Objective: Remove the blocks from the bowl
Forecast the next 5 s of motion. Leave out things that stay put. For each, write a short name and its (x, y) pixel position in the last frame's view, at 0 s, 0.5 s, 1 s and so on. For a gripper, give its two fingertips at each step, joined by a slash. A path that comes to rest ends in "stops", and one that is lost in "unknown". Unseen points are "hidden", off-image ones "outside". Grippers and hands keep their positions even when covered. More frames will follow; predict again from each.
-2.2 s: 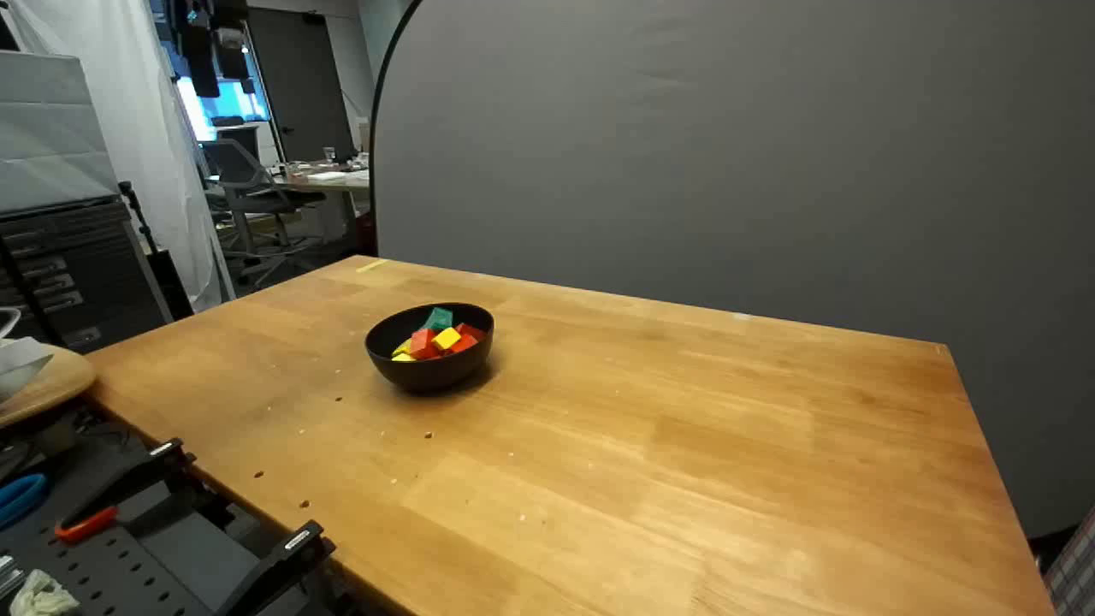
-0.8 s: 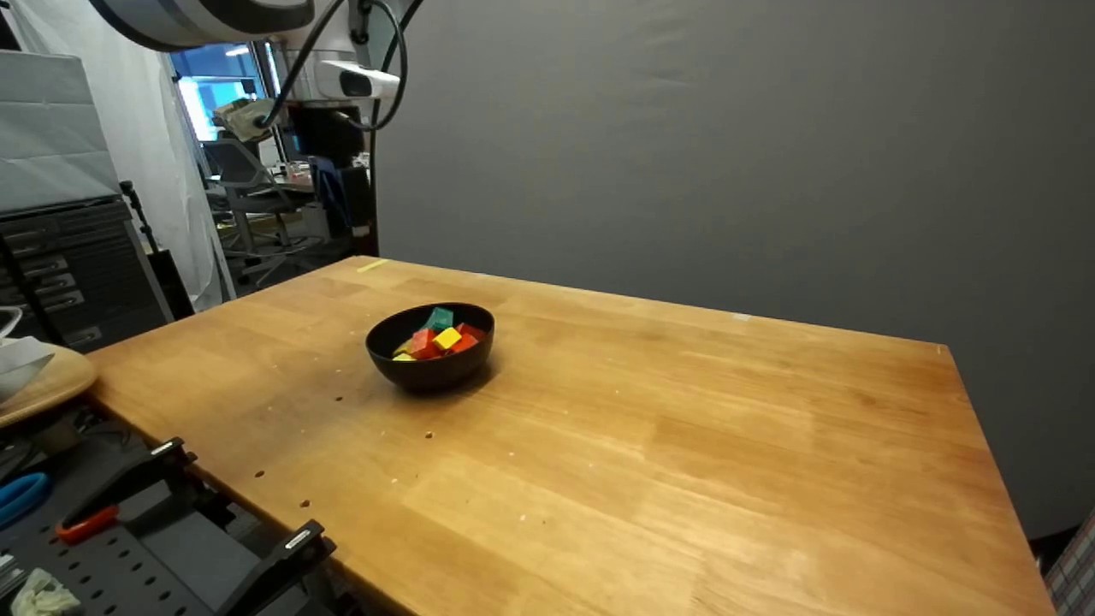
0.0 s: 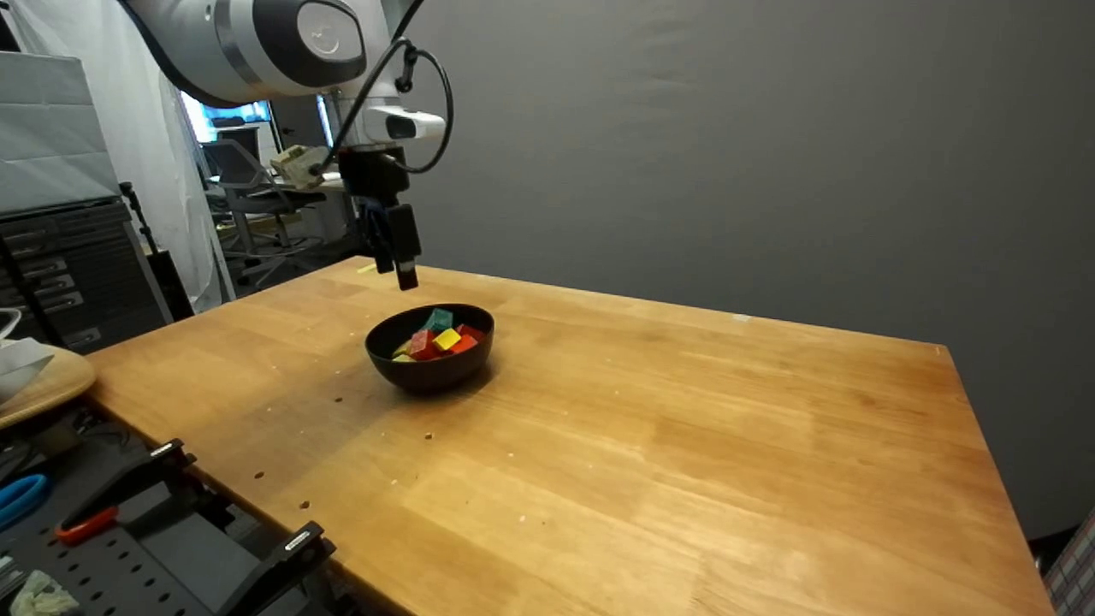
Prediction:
red cube block: (423, 344) (423, 344) (426, 342) (430, 339) (403, 316) (354, 293) (283, 303) (297, 336) (308, 341) stops
gripper: (412, 286)/(389, 272) (434, 336)/(409, 317) (432, 359)/(410, 340) (427, 349)/(415, 338) (411, 340)/(402, 333) (348, 288)/(336, 285) (262, 316)/(247, 314) (297, 324)/(264, 319) (364, 286)/(329, 278) (412, 304)/(382, 292) (418, 335)/(388, 319)

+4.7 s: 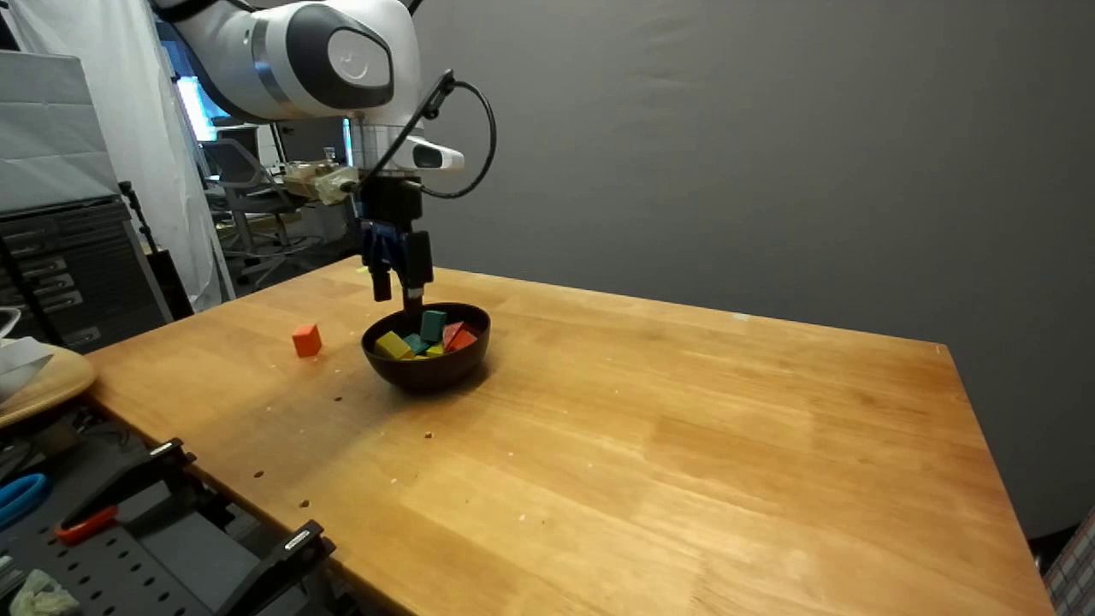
gripper: (416, 315)/(386, 301) (419, 343)/(389, 324) (419, 365)/(395, 346) (412, 364)/(405, 357) (417, 342)/(412, 337) (420, 323)/(413, 317) (436, 337)/(411, 318) (447, 345)/(416, 324) (450, 357)/(421, 342) (435, 353)/(421, 346) (435, 350)/(421, 343)

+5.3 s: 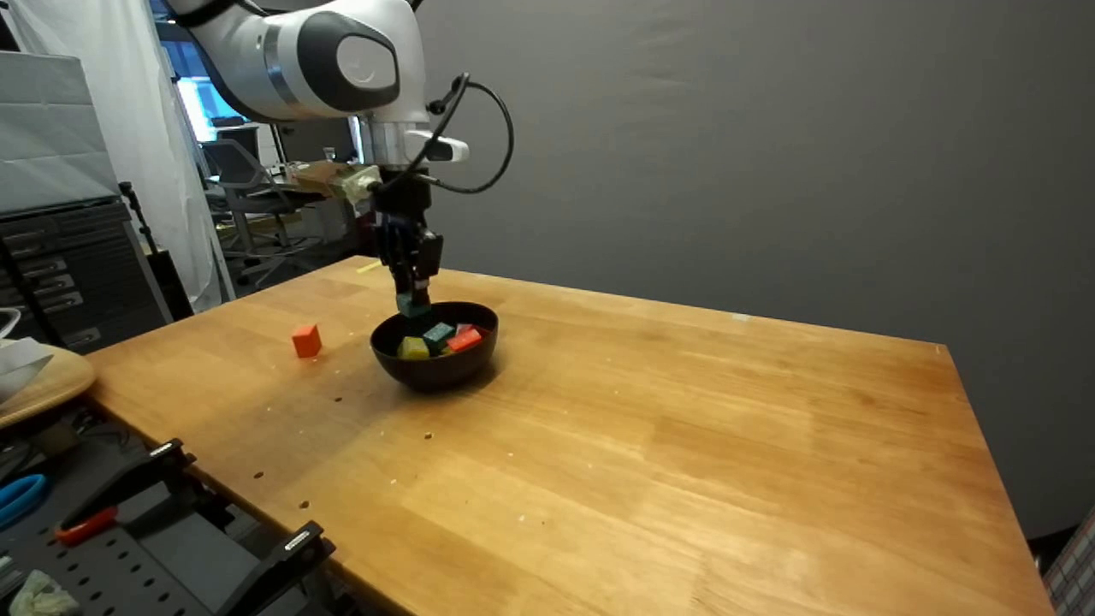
small green block: (412, 303) (381, 296) (358, 295) hidden hidden hidden hidden hidden hidden hidden hidden
gripper: (423, 305)/(409, 299) (374, 259)/(358, 255) (367, 295)/(350, 294) (402, 293)/(372, 291) (407, 267)/(367, 265) (424, 290)/(396, 276) (441, 304)/(417, 282) (432, 329)/(402, 306) (427, 351)/(400, 330) (429, 355)/(406, 335) (425, 356)/(413, 340)

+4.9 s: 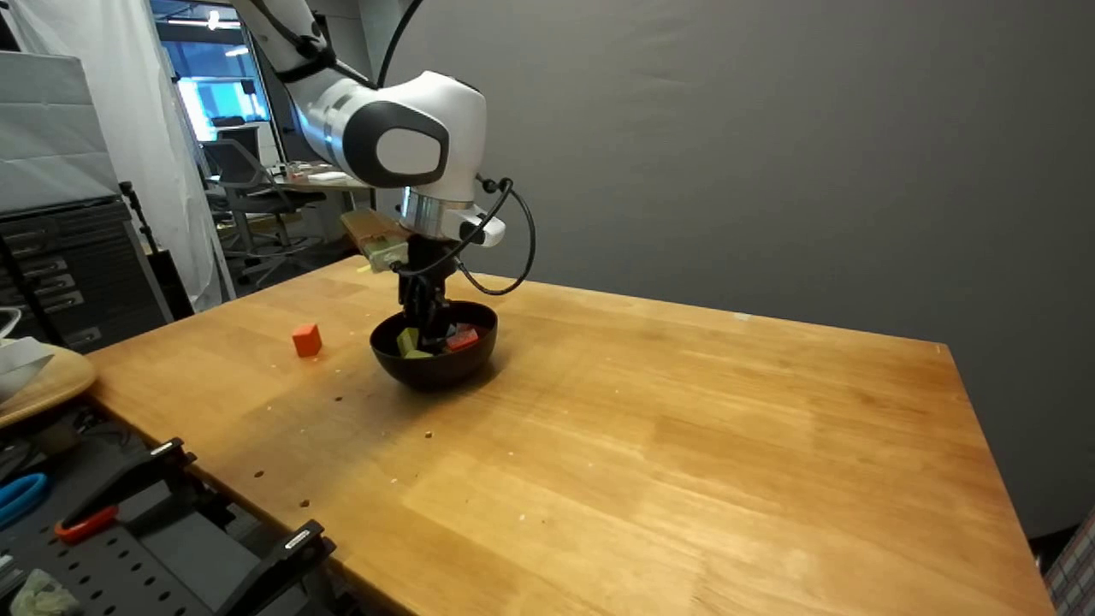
yellow pentagonal block: (412, 342) (445, 334) (478, 326) (509, 323) (516, 399) (512, 407) stops
red prism block: (464, 342) (464, 342) (464, 342) (464, 342) (464, 342) (464, 342) (464, 342) (464, 342) (464, 342) (466, 336) (478, 320)
gripper: (425, 357)/(412, 340) (429, 335)/(418, 317) (463, 287)/(457, 264) (513, 336)/(512, 313) (526, 417)/(530, 389) (561, 350)/(556, 315) (464, 261)/(447, 243) (436, 267)/(412, 252) (430, 313)/(405, 298) (453, 334)/(430, 321) (462, 335)/(443, 324)

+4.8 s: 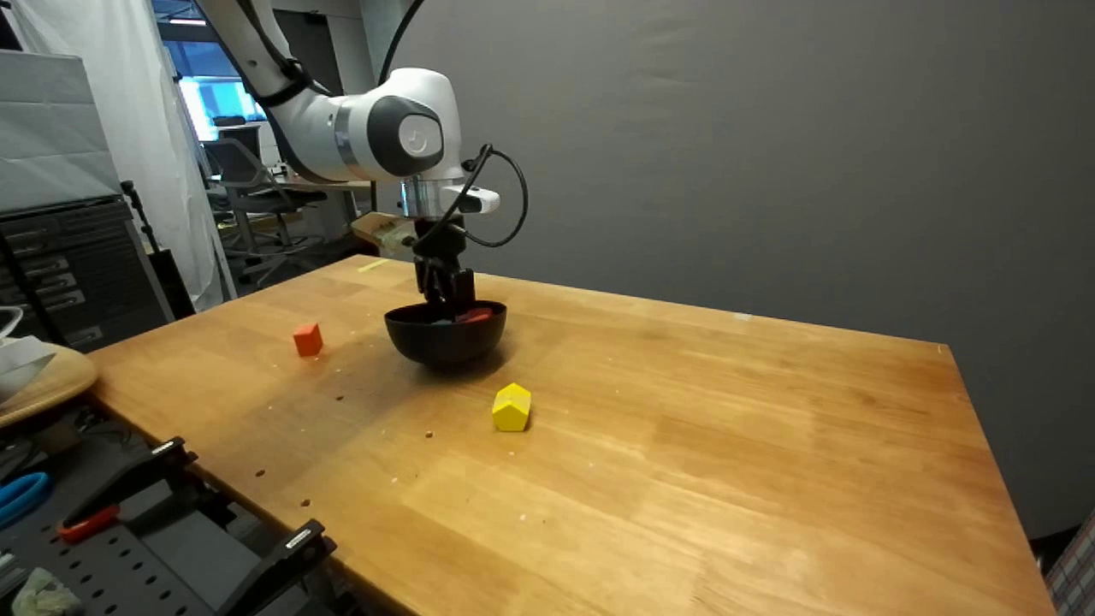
green cuboid block: (440, 329) (439, 327) (433, 330) (380, 317) (273, 351) (305, 375) (321, 387) stops
gripper: (461, 336)/(439, 323) (456, 333)/(448, 327) (449, 337)/(442, 330) (408, 308)/(403, 300) (281, 350)/(284, 337) (314, 362)/(319, 348) (311, 389)/(320, 366) (303, 365)/(294, 344) (312, 304)/(284, 296) (336, 304)/(284, 301) (380, 290)/(332, 295)

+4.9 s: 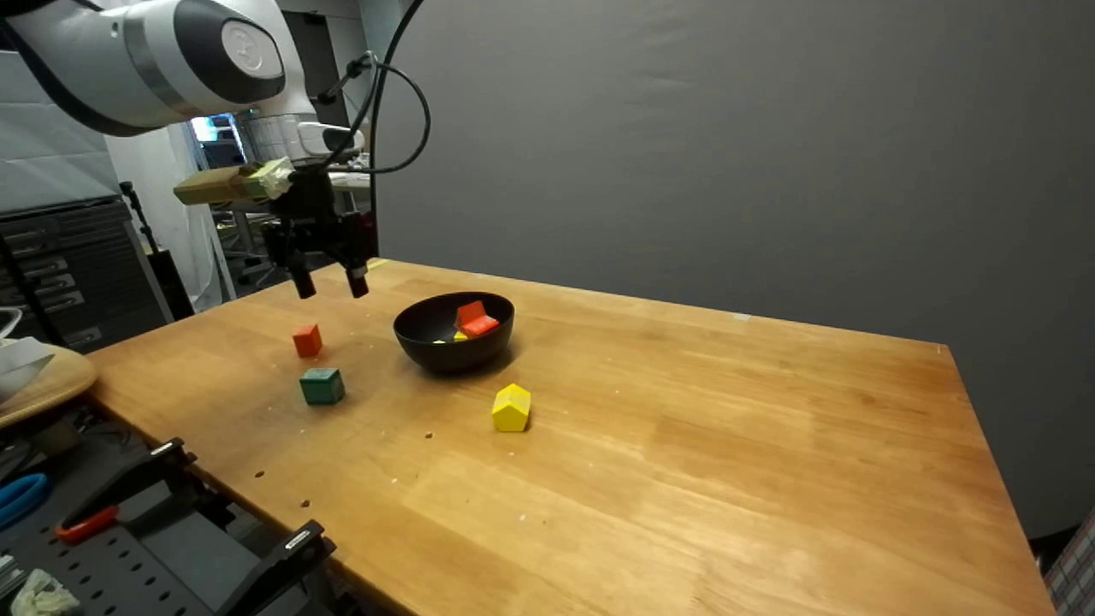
red prism block: (481, 327) (481, 327) (481, 327) (481, 327) (479, 327) (479, 327) (449, 277) (423, 247) (441, 268) (463, 284) (474, 286)
gripper: (361, 294)/(310, 296) (431, 290)/(387, 298) (455, 320)/(418, 316) (487, 321)/(451, 314) (485, 336)/(456, 328) (482, 341)/(464, 336) (460, 309)/(441, 306) (416, 236)/(396, 237) (451, 282)/(432, 283) (469, 279)/(438, 282) (461, 246)/(425, 249)

